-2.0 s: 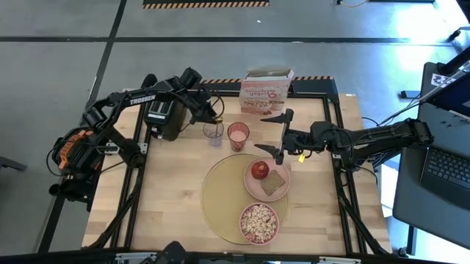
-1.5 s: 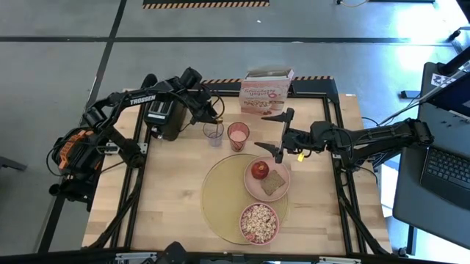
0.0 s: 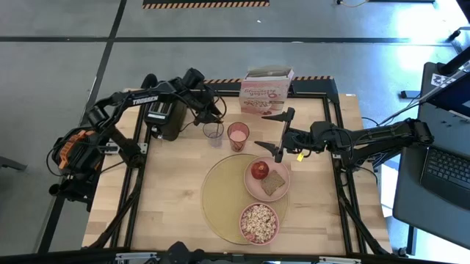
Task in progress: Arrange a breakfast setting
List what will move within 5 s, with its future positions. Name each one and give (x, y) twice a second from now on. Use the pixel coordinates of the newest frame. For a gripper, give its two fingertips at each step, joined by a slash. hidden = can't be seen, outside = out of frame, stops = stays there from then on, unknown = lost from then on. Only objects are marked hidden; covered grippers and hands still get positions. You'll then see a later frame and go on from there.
gold spoon: (217, 130) (218, 128) (219, 126) (218, 127) (212, 118) (212, 153) (223, 190) (227, 202) (230, 212) (230, 215) (232, 216)
robot's left gripper: (223, 116)/(221, 122) (223, 119)/(221, 123) (223, 119)/(223, 119) (222, 119)/(221, 119) (213, 113)/(213, 113) (219, 168)/(219, 168) (224, 205)/(224, 205) (225, 212)/(225, 212) (233, 227)/(233, 227) (232, 234)/(232, 234) (234, 233)/(233, 233)

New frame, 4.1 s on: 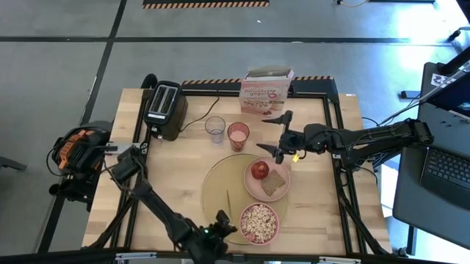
robot's left gripper: (234, 229)/(234, 229) (232, 234)/(232, 234) (233, 234)/(233, 235) (233, 234)/(230, 236) (230, 233)/(227, 236) (229, 234)/(226, 237) (229, 234)/(226, 237) (233, 232)/(227, 239) (231, 230)/(225, 238) (238, 220)/(234, 228) (239, 180)/(237, 189)
robot's right gripper: (258, 142)/(262, 121) (257, 146)/(260, 124) (257, 146)/(260, 124) (257, 146)/(260, 124) (258, 146)/(260, 125) (257, 146)/(260, 125) (258, 147)/(260, 125) (258, 147)/(260, 125) (259, 150)/(260, 128) (283, 156)/(281, 131) (313, 153)/(315, 128)

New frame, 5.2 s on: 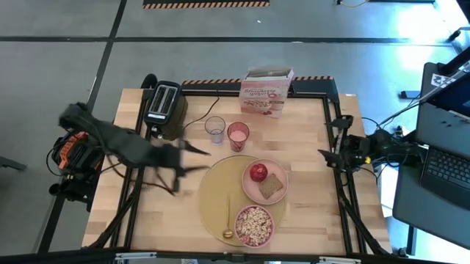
robot's left gripper: (214, 157)/(213, 167) (179, 148)/(179, 157) (179, 155)/(178, 163) (183, 147)/(182, 155) (190, 155)/(189, 161) stops
robot's right gripper: (319, 149)/(323, 126) (305, 151)/(309, 129) (298, 156)/(301, 135) (295, 157)/(297, 137) (294, 163)/(294, 143) (291, 164)/(291, 145) (290, 157)/(292, 141) (288, 151)/(289, 149) stops

